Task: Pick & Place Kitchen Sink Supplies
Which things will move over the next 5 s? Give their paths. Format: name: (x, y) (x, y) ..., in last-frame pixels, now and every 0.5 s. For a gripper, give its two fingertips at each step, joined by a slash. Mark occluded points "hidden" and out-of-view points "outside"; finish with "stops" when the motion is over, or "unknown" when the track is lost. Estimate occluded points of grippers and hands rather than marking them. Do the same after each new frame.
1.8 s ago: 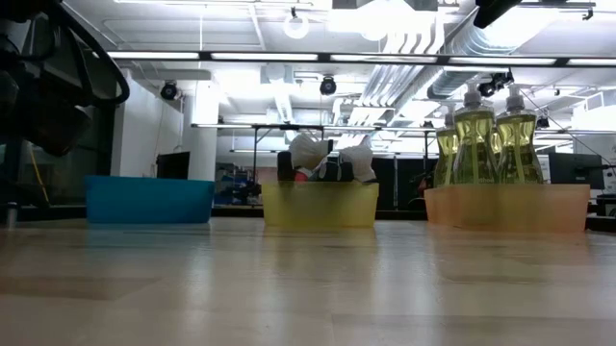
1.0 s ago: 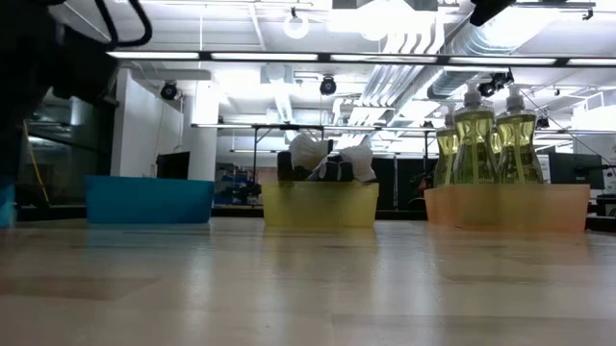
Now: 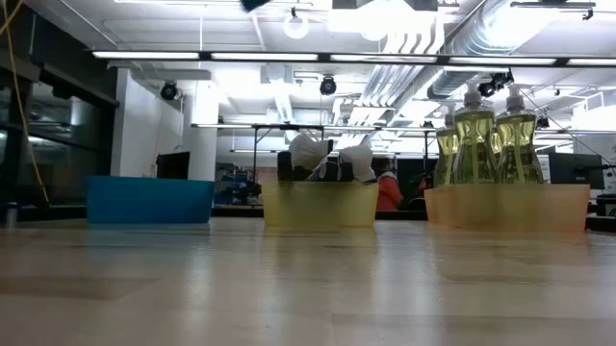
blue sponge: (254, 0) hidden hidden hidden hidden (320, 0) (338, 17) (307, 11) (267, 6) (252, 40) (258, 88)
robot's left gripper: outside outside outside outside outside outside outside outside outside (181, 15)/(185, 7) (157, 7)/outside
robot's right gripper: outside outside outside outside outside outside (366, 12)/(366, 12) (366, 26)/(366, 27) outside (255, 27)/(255, 27) (274, 89)/(274, 89)

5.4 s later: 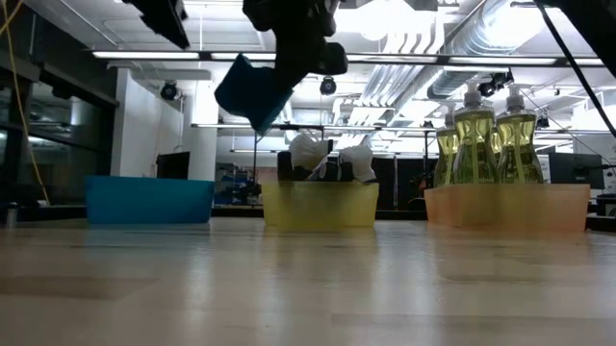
blue sponge: (253, 93) (258, 83) (252, 81) (247, 80) (244, 81) (234, 98) (209, 106) (177, 101) (161, 116) (142, 141) (142, 166)
robot's left gripper: (187, 45)/(180, 33) (237, 42)/(228, 26) (256, 54)/(246, 39) (247, 52)/(236, 36) (239, 47)/(237, 45) (230, 60)/(230, 60) (217, 86)/(217, 86) (174, 76)/(174, 76) (154, 91)/(154, 91) (132, 118)/(132, 118) (137, 147)/(137, 147)
robot's right gripper: (279, 91)/(279, 91) (292, 81)/(292, 81) (291, 81)/(291, 81) (281, 76)/(281, 76) (276, 74)/(276, 74) (276, 67)/(284, 77) (352, 46)/(365, 53) (358, 21)/(373, 28) stops

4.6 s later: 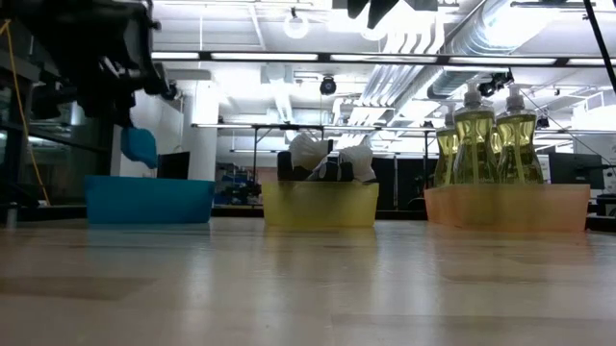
blue sponge: (139, 146) (143, 170) (150, 187) (155, 196) (158, 199) (160, 199) stops
robot's left gripper: (133, 124)/(133, 124) (140, 151)/(140, 151) (151, 165)/(151, 165) (150, 178)/(153, 177) (150, 178)/(171, 177) (145, 174)/(169, 173) (150, 140)/(173, 137) (179, 108)/(194, 97) (118, 76)/(102, 35) outside outside
robot's right gripper: (357, 21)/(373, 28) (360, 20)/(376, 30) (360, 21)/(376, 31) (360, 22)/(376, 31) (362, 21)/(378, 31) (363, 20)/(379, 31) (364, 16)/(380, 28) (360, 9)/(375, 21) (356, 5)/(368, 18) outside/(361, 12) outside/(357, 6)

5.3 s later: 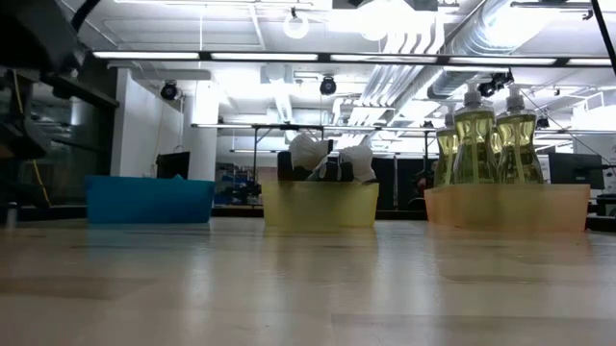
blue sponge: hidden hidden hidden hidden hidden hidden hidden hidden (36, 136) (139, 107) (152, 126)
robot's left gripper: outside outside outside outside outside outside outside outside (38, 169)/(38, 169) (147, 113)/(147, 113) (138, 124)/(138, 124)
robot's right gripper: outside/(355, 4) outside/(353, 2) outside outside outside outside outside outside outside outside outside

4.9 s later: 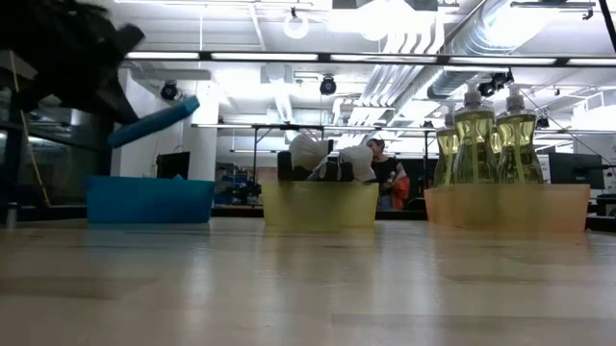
blue sponge: (154, 122) (144, 141) (138, 154) (141, 161) (141, 175) hidden hidden hidden hidden hidden hidden
robot's left gripper: (140, 119)/(140, 119) (125, 133)/(125, 133) (106, 147)/(106, 147) (115, 161)/(115, 161) (111, 181)/(111, 181) (107, 187)/(109, 186) (106, 190)/(118, 186) (104, 194)/(129, 189) (140, 151)/(163, 145) (202, 74)/(212, 56) (204, 40)/(208, 15)
robot's right gripper: outside outside outside/(347, 9) (328, 5)/(345, 17) (328, 6)/(345, 18) (327, 10)/(345, 22) (332, 11)/(349, 23) (347, 18)/(363, 28) outside outside (485, 25)/(490, 48)

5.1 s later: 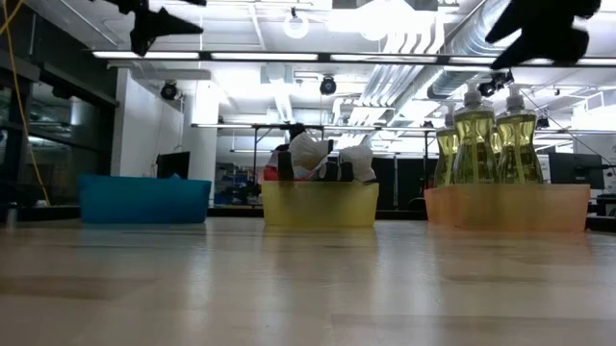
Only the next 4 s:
robot's left gripper: (205, 36)/(208, 11) (192, 43)/(192, 14) (174, 78)/(170, 48) (172, 80)/(166, 49) (171, 105)/(170, 77) (166, 126)/(166, 109) (164, 132)/(165, 116) (164, 131)/(165, 116) unknown
robot's right gripper: (487, 41)/(491, 65) (485, 40)/(483, 75) (477, 28)/(474, 64) (469, 49)/(470, 82) (461, 93)/(464, 122) (468, 129)/(463, 145) (468, 136)/(461, 141) (467, 136)/(461, 141) unknown

